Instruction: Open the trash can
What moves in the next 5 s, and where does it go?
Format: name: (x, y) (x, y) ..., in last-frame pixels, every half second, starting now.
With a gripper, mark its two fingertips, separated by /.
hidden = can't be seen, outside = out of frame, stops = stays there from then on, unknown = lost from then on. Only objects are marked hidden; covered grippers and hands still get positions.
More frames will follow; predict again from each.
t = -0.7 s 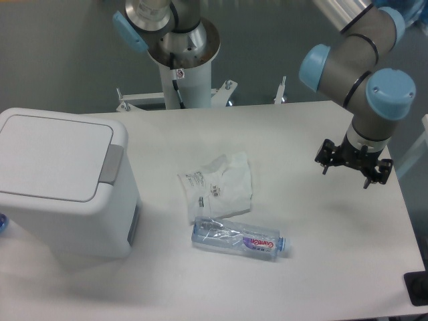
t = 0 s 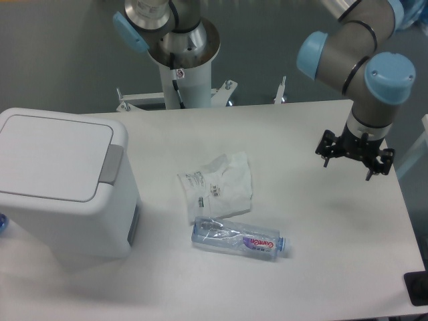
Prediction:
gripper: (369, 176)/(329, 164) (343, 167)/(305, 156) (312, 168)/(273, 160) (274, 168)/(233, 163) (260, 169)/(217, 163) (210, 177)/(161, 173) (168, 173)/(119, 168) (167, 170)/(118, 164) (166, 171)/(117, 165) stops

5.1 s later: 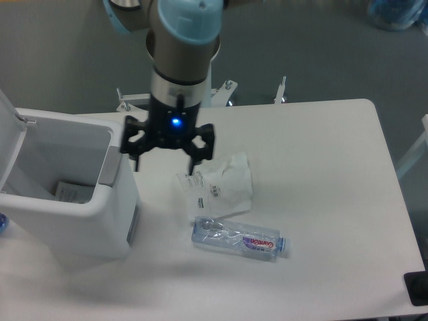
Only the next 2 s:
gripper: (179, 172)/(129, 168) (274, 153)/(228, 150) (345, 140)/(302, 135) (379, 170)/(334, 164) (383, 182)/(340, 171)

